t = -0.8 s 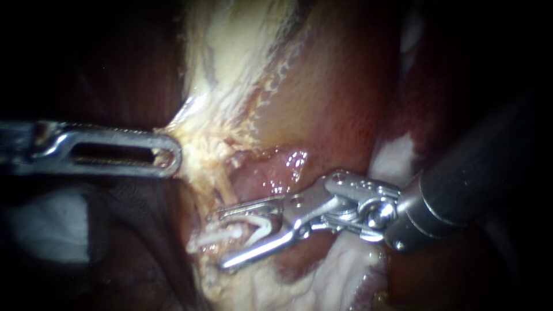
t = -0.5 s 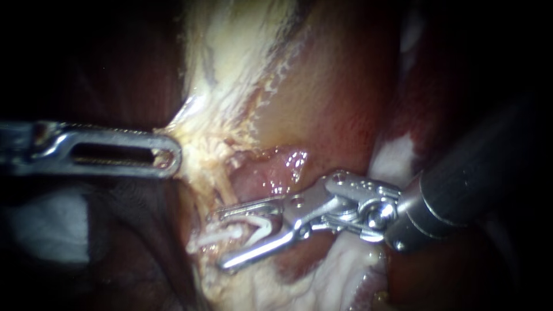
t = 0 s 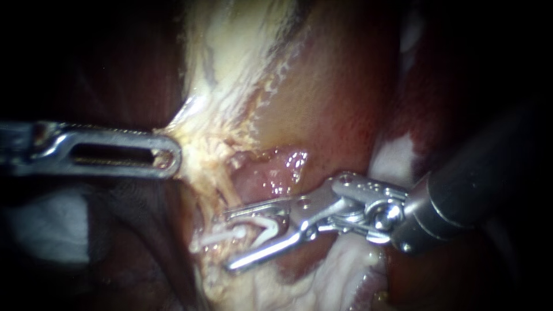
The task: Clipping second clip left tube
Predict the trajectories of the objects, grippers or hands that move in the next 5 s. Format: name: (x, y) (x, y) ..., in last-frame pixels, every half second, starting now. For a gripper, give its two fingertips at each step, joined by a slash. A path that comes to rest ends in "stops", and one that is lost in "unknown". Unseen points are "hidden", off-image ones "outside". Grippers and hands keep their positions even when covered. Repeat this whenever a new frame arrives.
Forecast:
white surgical clip: (254, 233) (289, 235) (279, 233) (254, 227) (255, 231) (259, 235) (269, 238) (248, 243) (240, 235) (236, 230) (237, 226)
white surgical clip: (218, 239) (216, 251) (216, 252) (207, 253) (209, 253) (210, 252) (212, 253) (211, 251) (207, 247) (203, 244) (203, 244)
yellowish tissue tube: (206, 212) (207, 217) (207, 217) (203, 217) (203, 216) (203, 216) (203, 217) (200, 216) (196, 214) stops
right gripper: (220, 217)/(230, 267) (248, 219)/(265, 272) (240, 213)/(250, 270) (219, 207)/(224, 260) (219, 211)/(224, 265) (222, 214)/(228, 271) (230, 218)/(236, 276) (213, 222)/(213, 281) (208, 213)/(208, 271) (203, 209)/(204, 264) (205, 205)/(203, 260)

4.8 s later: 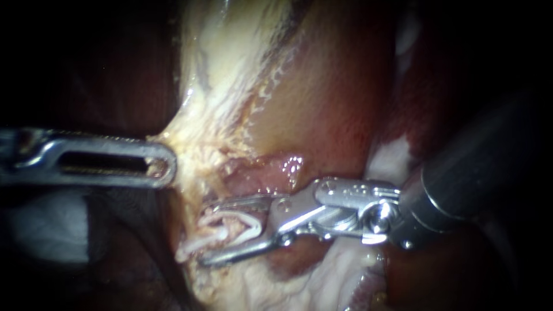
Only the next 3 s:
white surgical clip: (235, 228) (239, 224) (243, 219) (232, 237) (218, 257) (208, 262) (199, 258)
white surgical clip: (202, 243) (204, 245) (205, 247) (205, 253) (203, 262) stops
right gripper: (202, 207)/(201, 262) (208, 202)/(205, 258) (214, 197)/(209, 255) (201, 215)/(198, 273) (185, 237)/(187, 297) (174, 242)/(176, 300) (168, 249)/(171, 278)

